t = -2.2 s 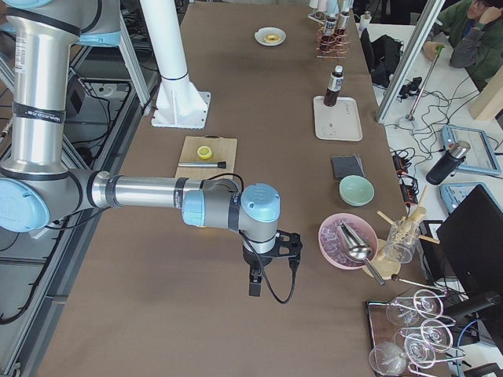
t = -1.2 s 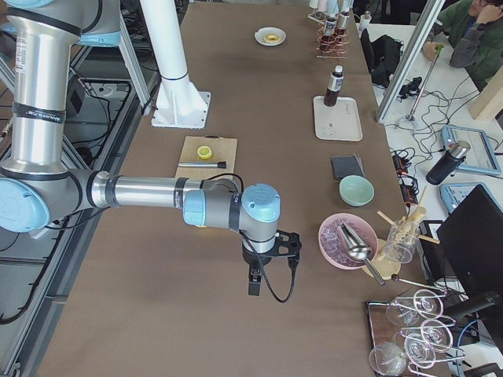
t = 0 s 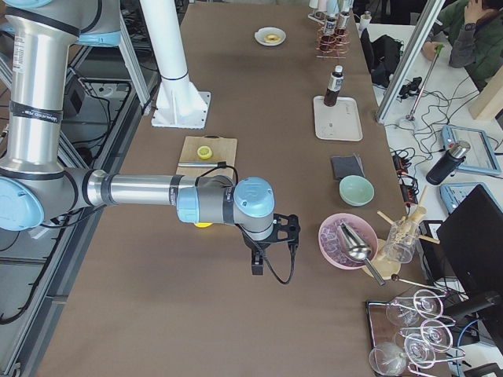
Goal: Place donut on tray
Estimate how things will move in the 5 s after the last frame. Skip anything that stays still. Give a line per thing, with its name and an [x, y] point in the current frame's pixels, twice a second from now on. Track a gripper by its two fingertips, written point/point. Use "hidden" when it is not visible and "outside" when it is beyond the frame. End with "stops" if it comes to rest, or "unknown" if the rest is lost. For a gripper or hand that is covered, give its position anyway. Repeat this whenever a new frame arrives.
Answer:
white plate: [270, 36] [270, 36] [270, 36] [270, 36] [270, 36] [268, 36] [270, 38] [274, 43] [274, 56] [271, 76] [269, 95]
glazed donut: [272, 38] [272, 38] [272, 38] [272, 38] [272, 38] [269, 37] [272, 40] [276, 45] [277, 58] [274, 77] [272, 97]
robot's left gripper: outside [282, 7]/[280, 11] [279, 22]/[276, 27] [274, 27]/[271, 31] [272, 30]/[271, 32] [269, 31]/[269, 31] [275, 25]/[275, 25] [275, 33]/[275, 33] [276, 52]/[276, 52] [267, 79]/[267, 79] [262, 88]/[262, 88]
robot's right gripper: [261, 240]/[260, 269] [265, 234]/[265, 263] [269, 232]/[268, 260] [267, 234]/[267, 261] [267, 234]/[267, 262] [267, 234]/[267, 262] [271, 223]/[271, 250] [279, 184]/[276, 208] [276, 140]/[271, 161] [267, 120]/[262, 139] [258, 115]/[254, 132]

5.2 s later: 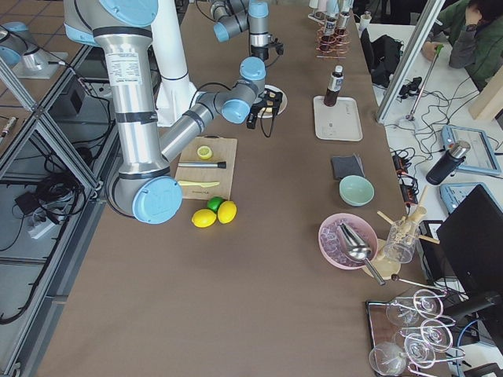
white plate: [268, 101] [267, 101] [267, 101] [268, 100] [271, 102] [277, 109] [313, 115] [330, 117] [336, 118] [342, 119] [342, 118]
glazed donut: [271, 103] [270, 103] [270, 104] [273, 101] [277, 102] [283, 109] [319, 117] [336, 120] [342, 120] [348, 120] [348, 120]
robot's left gripper: [261, 90]/[261, 90] [260, 90]/[260, 90] [259, 89]/[260, 90] [259, 89]/[260, 89] [260, 85]/[260, 86] [273, 57]/[273, 61] [283, 38]/[281, 41] [283, 29]/[281, 32] stops
robot's right gripper: [257, 113]/[253, 128] [255, 113]/[251, 123] [254, 115]/[252, 123] [255, 113]/[255, 114] [257, 112]/[257, 113] [263, 119]/[262, 119] [297, 125]/[297, 125] [324, 127]/[324, 128] [331, 126]/[330, 127] [332, 123]/[324, 134] [328, 148]/[319, 165]

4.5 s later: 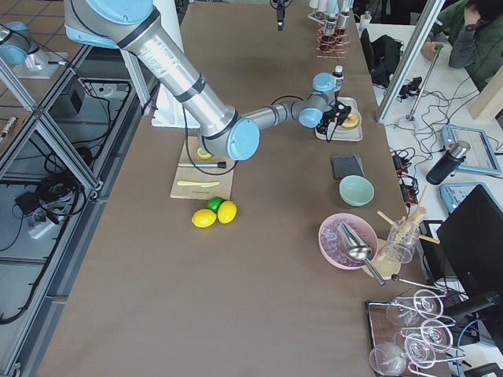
robot's left gripper: [282, 29]/[280, 32] [282, 28]/[279, 33] [291, 17]/[286, 23] outside/[292, 6] outside/[286, 3] outside/[286, 1] stops
robot's right gripper: [332, 123]/[324, 134] [328, 148]/[319, 165] [311, 203]/[306, 225] [297, 251]/[296, 278] [290, 262]/[291, 293] [285, 268]/[287, 299] stops

